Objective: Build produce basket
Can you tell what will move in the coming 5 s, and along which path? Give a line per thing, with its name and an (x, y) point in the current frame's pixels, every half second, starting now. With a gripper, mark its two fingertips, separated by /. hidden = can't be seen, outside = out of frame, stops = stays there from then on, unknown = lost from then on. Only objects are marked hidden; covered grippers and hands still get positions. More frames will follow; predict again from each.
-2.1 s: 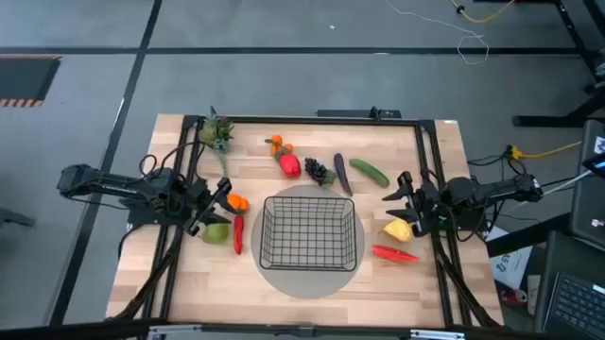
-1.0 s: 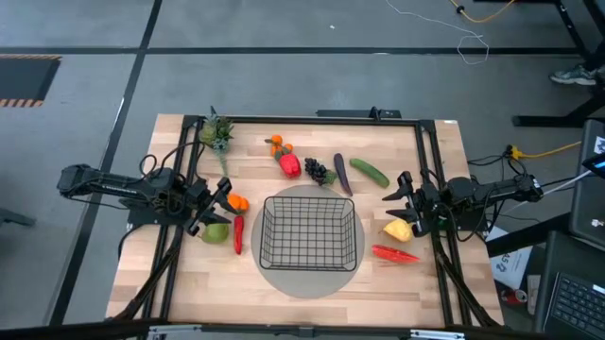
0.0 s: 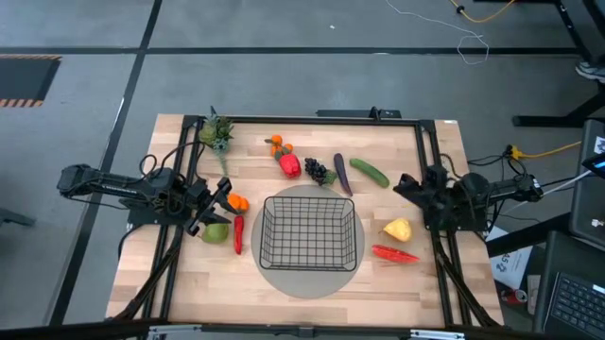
green cucumber: (370, 172) (370, 172) (370, 172) (370, 172) (370, 172) (370, 172) (370, 172) (370, 172) (367, 169) (347, 153) (319, 152)
robot's left gripper: (237, 214)/(231, 222) (221, 178)/(217, 187) (205, 159)/(203, 169) (192, 134)/(194, 144) (193, 109)/(199, 114) (197, 111)/(203, 116) stops
robot's right gripper: (402, 194)/(394, 189) (473, 168)/(461, 156) (422, 120)/(429, 115) (392, 118)/(402, 113) (373, 138)/(382, 137) (367, 158)/(375, 152) (365, 166)/(372, 159) (363, 176)/(372, 168) (364, 174)/(370, 170) (345, 152)/(349, 148) (305, 154)/(306, 148)

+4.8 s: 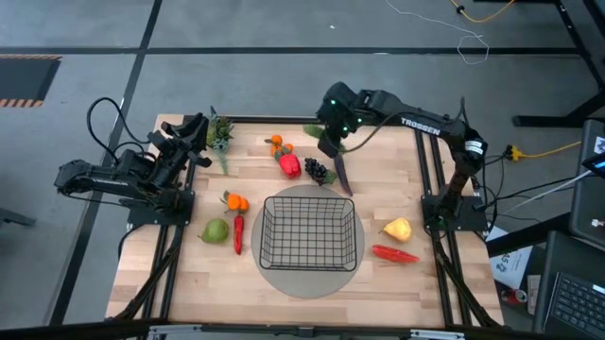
green cucumber: (325, 138) (310, 173) (306, 191) (307, 195) (307, 200) (310, 208) (308, 226) (306, 237) stops
robot's right gripper: (318, 144)/(320, 139) (302, 179)/(302, 172) (300, 198)/(301, 191) (300, 208)/(303, 198) (301, 210)/(304, 200) (302, 211)/(306, 197) (306, 186)/(314, 174) (335, 156)/(345, 148) (340, 173)/(349, 167) stops

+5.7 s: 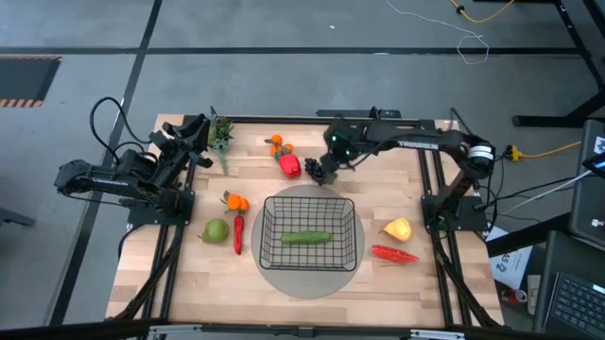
purple eggplant: (338, 152) (313, 157) (302, 165) (300, 176) (299, 184) (298, 190) (298, 207) (297, 210) (297, 211) (298, 225) (298, 225)
robot's right gripper: (337, 155)/(339, 154) (308, 149)/(309, 147) (304, 179)/(304, 176) (302, 184)/(303, 181) (302, 197)/(303, 194) (302, 198)/(302, 194) (303, 213)/(302, 210) (302, 216)/(302, 213) (302, 219)/(301, 211) (303, 219)/(301, 210) (301, 206)/(301, 197)

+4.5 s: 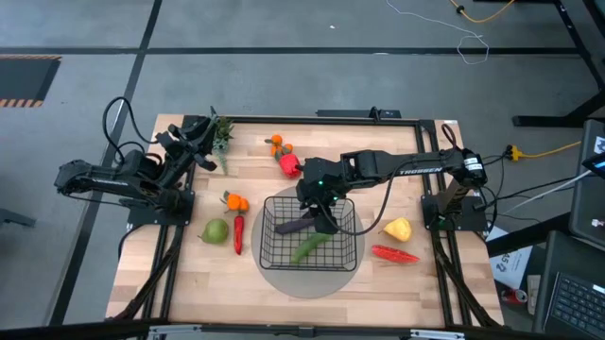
robot's left gripper: (209, 118)/(215, 123) (209, 118)/(215, 123) (209, 118)/(215, 123) (209, 118)/(215, 123) (219, 127)/(224, 133) (244, 157)/(248, 165) (226, 177)/(231, 182) (215, 197)/(222, 200) (220, 202)/(227, 203) (220, 200)/(227, 200) (226, 199)/(228, 199)
robot's right gripper: (303, 219)/(301, 210) (301, 206)/(301, 197) (303, 172)/(307, 165) (330, 146)/(336, 140) (359, 142)/(365, 137) (364, 142)/(370, 137) (363, 142)/(370, 137) (355, 140)/(362, 135) stops

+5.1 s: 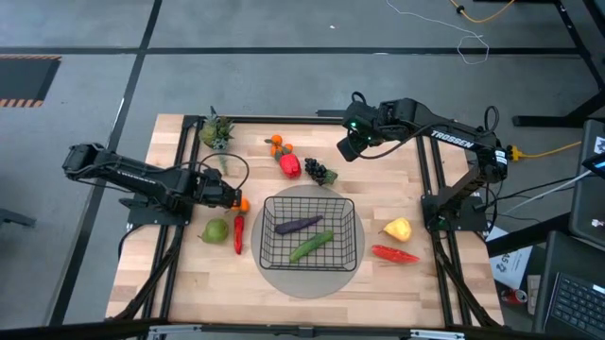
cluster of small oranges: (238, 204) (249, 188) (261, 181) (277, 207) (290, 227) (288, 232) (283, 245) stops
robot's left gripper: (227, 199)/(227, 199) (237, 186)/(237, 186) (256, 162)/(256, 162) (285, 188)/(285, 188) (294, 208)/(294, 209) (294, 207)/(293, 210) (297, 194)/(295, 198) (298, 185)/(297, 189) (297, 188)/(296, 192) (297, 188)/(296, 192) (296, 194)/(296, 198)
robot's right gripper: (355, 140)/(362, 135) (355, 140)/(362, 135) (355, 140)/(362, 135) (355, 140)/(361, 135) (355, 140)/(362, 135) (355, 140)/(362, 135) (357, 142)/(364, 137) (367, 172)/(373, 166) (377, 209)/(382, 202) (390, 230)/(394, 223) (389, 249)/(393, 241)

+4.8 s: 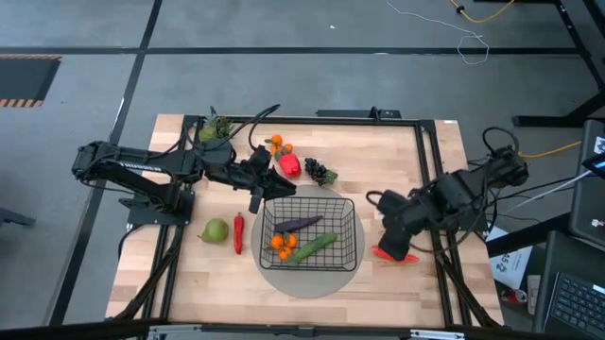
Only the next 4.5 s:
red-orange carrot: (394, 254) (394, 254) (394, 254) (394, 254) (394, 254) (394, 254) (394, 254) (393, 256) (390, 259) (389, 266)
robot's left gripper: (296, 189)/(296, 193) (295, 201)/(294, 205) (290, 211)/(288, 215) (292, 208)/(292, 212) (291, 212)/(290, 216) (288, 222)/(287, 227) stops
robot's right gripper: (389, 237)/(393, 229) (397, 273)/(401, 265) (430, 294)/(432, 283) (419, 289)/(423, 280) (384, 271)/(391, 256) (401, 267)/(410, 252) (400, 265)/(407, 251) (395, 261)/(400, 247) (390, 263)/(394, 253) (393, 269)/(394, 268)

